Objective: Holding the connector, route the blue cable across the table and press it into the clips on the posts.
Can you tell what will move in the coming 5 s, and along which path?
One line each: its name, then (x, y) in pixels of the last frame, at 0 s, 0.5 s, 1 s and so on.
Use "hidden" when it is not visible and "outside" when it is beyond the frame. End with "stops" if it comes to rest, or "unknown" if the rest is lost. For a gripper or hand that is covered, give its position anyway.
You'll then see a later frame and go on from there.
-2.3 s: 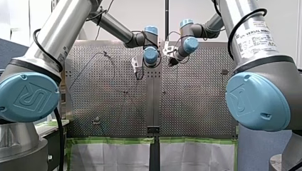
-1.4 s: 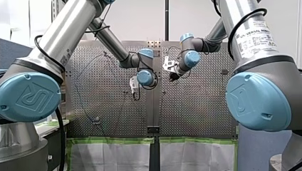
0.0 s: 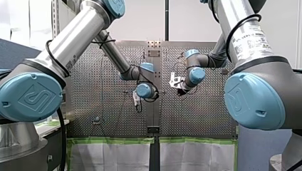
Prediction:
blue cable: (126, 82) (128, 83) (130, 84) (131, 83) (131, 83) stops
robot's left gripper: (157, 93) (158, 94) (156, 91) (155, 95) (156, 95) (158, 90) (164, 89) (173, 89) (174, 91) (177, 89) (177, 93)
robot's right gripper: (179, 92) (182, 92) (185, 92) (187, 89) (189, 89) (190, 90) (190, 90) (192, 90) stops

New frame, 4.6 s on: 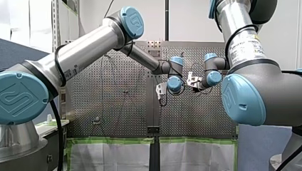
blue cable: (133, 81) (133, 81) (133, 81) (133, 81) (133, 80) (134, 78) (134, 77) stops
robot's left gripper: (177, 89) (178, 91) (178, 87) (178, 87) (176, 79) (176, 67) (174, 51) (173, 56) (174, 61) stops
robot's right gripper: (194, 89) (193, 89) (193, 88) (192, 86) (192, 72) (192, 62) (192, 54) (192, 53) (194, 53) (198, 55) (198, 55)

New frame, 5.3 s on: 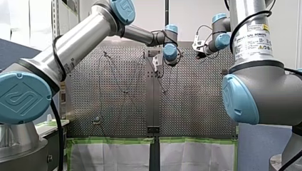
robot's left gripper: (173, 62) (175, 50) (171, 39) (169, 26) (170, 31) (168, 40) (159, 61) (159, 73) (153, 64) (143, 76) (133, 99)

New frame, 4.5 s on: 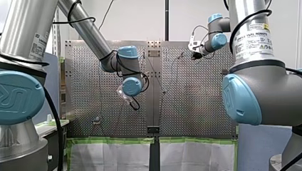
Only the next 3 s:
robot's left gripper: (143, 76) (133, 99) (121, 113) (118, 115) stops

